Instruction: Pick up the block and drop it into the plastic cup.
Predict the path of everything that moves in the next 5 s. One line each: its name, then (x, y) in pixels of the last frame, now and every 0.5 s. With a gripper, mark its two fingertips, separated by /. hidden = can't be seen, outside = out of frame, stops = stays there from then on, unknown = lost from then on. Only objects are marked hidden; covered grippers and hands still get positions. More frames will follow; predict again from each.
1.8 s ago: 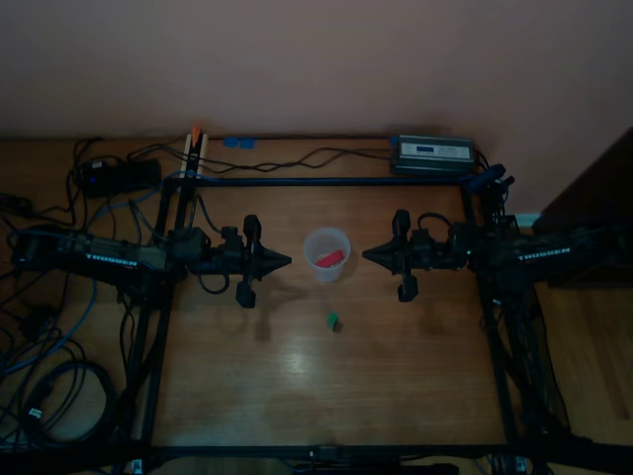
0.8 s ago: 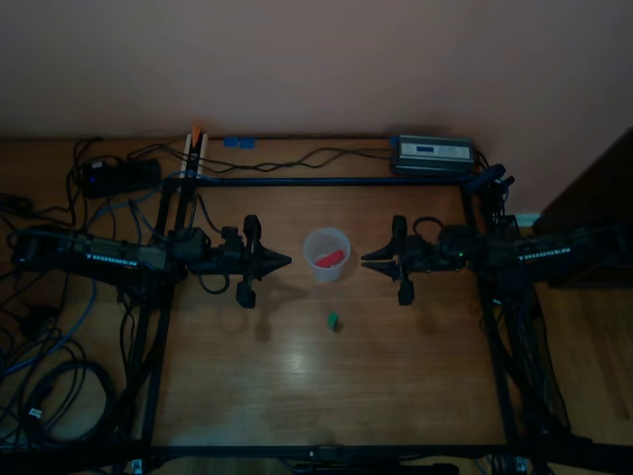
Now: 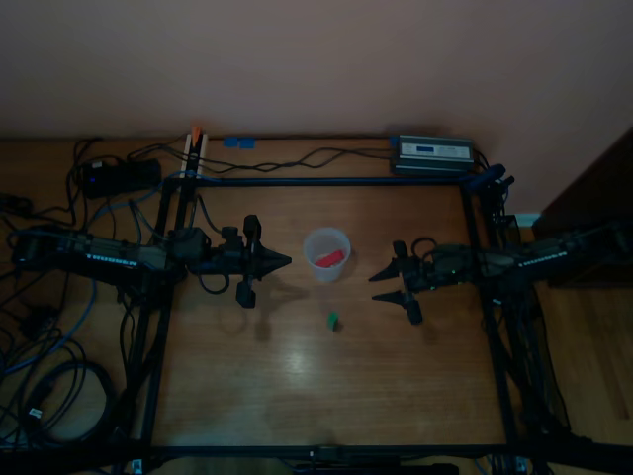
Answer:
green block: (332, 322) (332, 322) (332, 322) (332, 322) (329, 324) (328, 325) (330, 323) (343, 311) (356, 280) (350, 253) (339, 251)
robot's right gripper: (368, 298)/(365, 282) (375, 310)/(371, 291) (355, 319)/(352, 302) (337, 330)/(333, 313) (325, 337)/(320, 320) (319, 336)/(316, 323) (319, 331)/(318, 323) (334, 319)/(333, 311) (353, 285)/(353, 277) (337, 237)/(338, 229) (321, 228)/(322, 221)

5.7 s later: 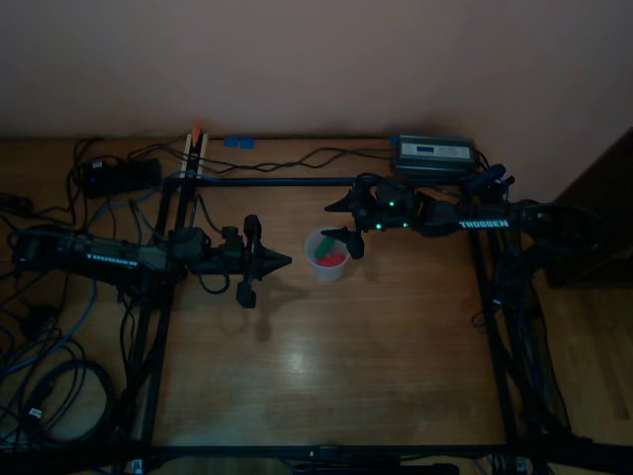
robot's right gripper: (317, 231)/(320, 210) (333, 228)/(333, 219) (357, 263)/(357, 261) (364, 280)/(363, 277) (375, 240)/(375, 237) (384, 233)/(385, 231) stops

